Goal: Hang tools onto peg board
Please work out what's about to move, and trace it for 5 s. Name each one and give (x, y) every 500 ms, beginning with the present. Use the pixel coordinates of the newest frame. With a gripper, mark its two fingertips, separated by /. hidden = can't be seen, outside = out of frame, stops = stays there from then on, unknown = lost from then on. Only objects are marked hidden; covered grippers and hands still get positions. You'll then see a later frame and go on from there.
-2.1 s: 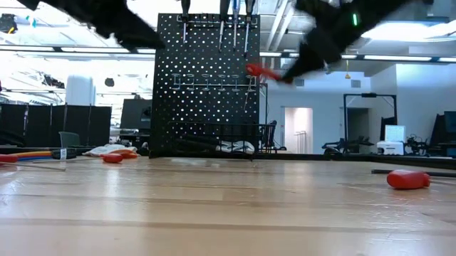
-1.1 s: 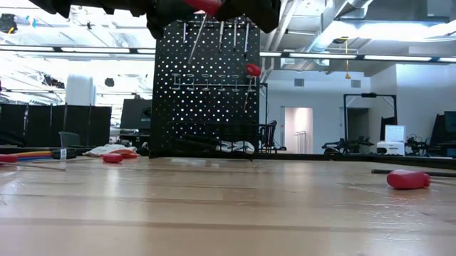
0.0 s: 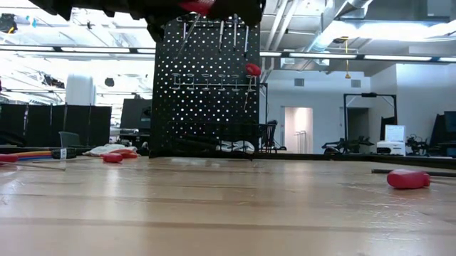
red T-handle hex key: (197, 17) (196, 22) (185, 25) (164, 13) (155, 4) (161, 9) (168, 13) (191, 18) (225, 26) (233, 47) (234, 69)
robot's left gripper: (198, 5)/outside (198, 7)/(197, 3) (192, 7)/(191, 4) outside outside outside outside outside outside stops
robot's right gripper: (212, 13)/(216, 6) (211, 16)/(215, 9) (222, 57)/(231, 46) (196, 25)/(205, 32) outside outside outside outside (234, 10)/(236, 11) (236, 29)/(238, 29) (231, 58)/(234, 58)

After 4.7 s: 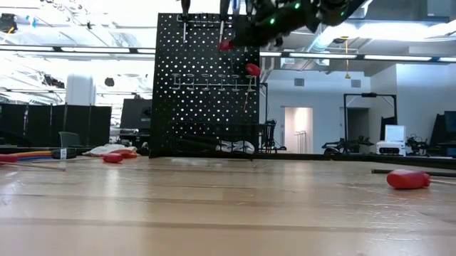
red T-handle hex key: (232, 55) (235, 79) (235, 80) (236, 80) (237, 80) (236, 80) (236, 80) (236, 80) hidden hidden hidden
red T-handle hex key: (415, 180) (415, 180) (415, 180) (415, 180) (415, 180) (348, 173) (280, 166) (224, 158) (211, 146) (199, 133) (212, 85)
robot's left gripper: outside outside outside outside outside outside outside outside (154, 29)/(149, 26) (159, 50)/(152, 53) (189, 46)/(181, 53)
robot's right gripper: (231, 44)/(233, 45) (232, 63)/(237, 63) (241, 44)/(248, 46) (237, 54)/(241, 54) (311, 87)/(305, 89) (435, 184)/(375, 172) (346, 166)/(338, 162) (222, 64)/(222, 65) (229, 167)/(231, 163) (215, 167)/(215, 167) (207, 80)/(207, 80)

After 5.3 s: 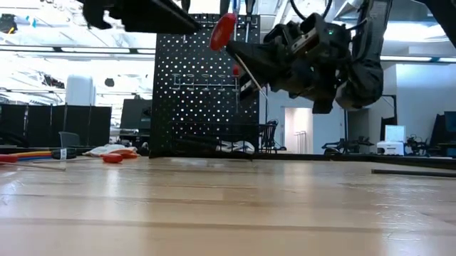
red T-handle hex key: (230, 43) (247, 18) (245, 16) (244, 16) (242, 14) (212, 7) (189, 13) (165, 19) (171, 31) (174, 46) (174, 61)
robot's left gripper: (198, 28)/(192, 31) outside outside outside outside (217, 0)/outside (182, 7)/(184, 7) (158, 15)/(161, 15) (174, 28)/(176, 28) (175, 40)/(177, 40) (177, 54)/(180, 54)
robot's right gripper: (227, 47)/(227, 47) outside outside outside outside (227, 17)/(221, 23) (246, 29)/(241, 35) (274, 60)/(268, 66) (271, 54)/(266, 59) stops

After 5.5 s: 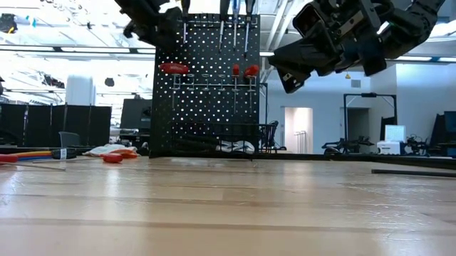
red T-handle hex key: hidden hidden hidden hidden hidden (355, 166) (223, 156) (220, 162) (209, 162) (211, 123) (213, 83)
robot's left gripper: (166, 47)/(175, 47) (153, 45)/(159, 42) (166, 43)/(171, 40) (166, 42)/(171, 40) (167, 41)/(172, 39) (166, 43)/(171, 40) (150, 53)/(154, 51) (146, 54)/(151, 51) (147, 54)/(151, 51) (165, 58)/(169, 55) (205, 45)/(209, 33)
robot's right gripper: (273, 56)/(269, 61) (420, 49)/(406, 59) outside outside outside (332, 159)/(322, 158) (228, 125)/(226, 127) (218, 151)/(219, 149) (227, 188)/(226, 186) (225, 112)/(226, 108) (228, 39)/(231, 32)

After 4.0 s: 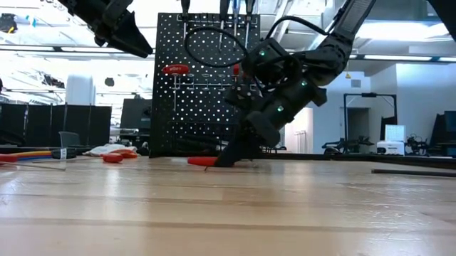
red T-handle hex key: (209, 162) (211, 123) (213, 83) (214, 43) (214, 44) (214, 45) (216, 46) (198, 38) (186, 25) (185, 29) (188, 46)
robot's left gripper: (147, 54)/(151, 51) (165, 58)/(169, 55) (205, 45)/(209, 33) (213, 32)/(212, 15) (211, 43)/(211, 24) (212, 41)/(211, 31) (212, 37)/(212, 34) (190, 24)/(191, 23) outside (179, 27)/(180, 26) (178, 32)/(180, 31)
robot's right gripper: (227, 188)/(226, 186) (225, 112)/(226, 108) (228, 39)/(231, 32) (229, 44)/(231, 38) (229, 43)/(232, 37) (229, 43)/(232, 37) (229, 47)/(232, 39) (235, 76)/(241, 66) (236, 119)/(237, 107) stops

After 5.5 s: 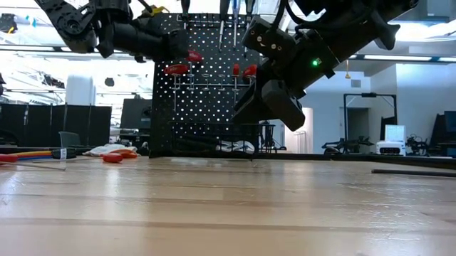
red T-handle hex key: (191, 63) (191, 70) (192, 76) stops
red T-handle hex key: (107, 158) (107, 158) (107, 158) (107, 158) (112, 157) (135, 154) (177, 110) (187, 91) (202, 85) (211, 64) (221, 11)
robot's left gripper: (184, 53)/(186, 53) (178, 57)/(185, 58) (146, 40)/(150, 37) (98, 124)/(97, 127) (87, 157)/(86, 161) (127, 152)/(127, 152) (169, 112)/(169, 112) (180, 95)/(180, 95) (193, 91)/(193, 91) (170, 84)/(171, 89) (138, 34)/(142, 35)
robot's right gripper: (233, 120)/(236, 109) (234, 121)/(236, 109) (198, 105)/(202, 105) (166, 124)/(172, 123) (162, 118)/(167, 115) (164, 117)/(169, 113) (213, 67)/(221, 68) (192, 80)/(201, 89) (199, 94)/(206, 99) (214, 75)/(216, 76) (225, 17)/(227, 17)

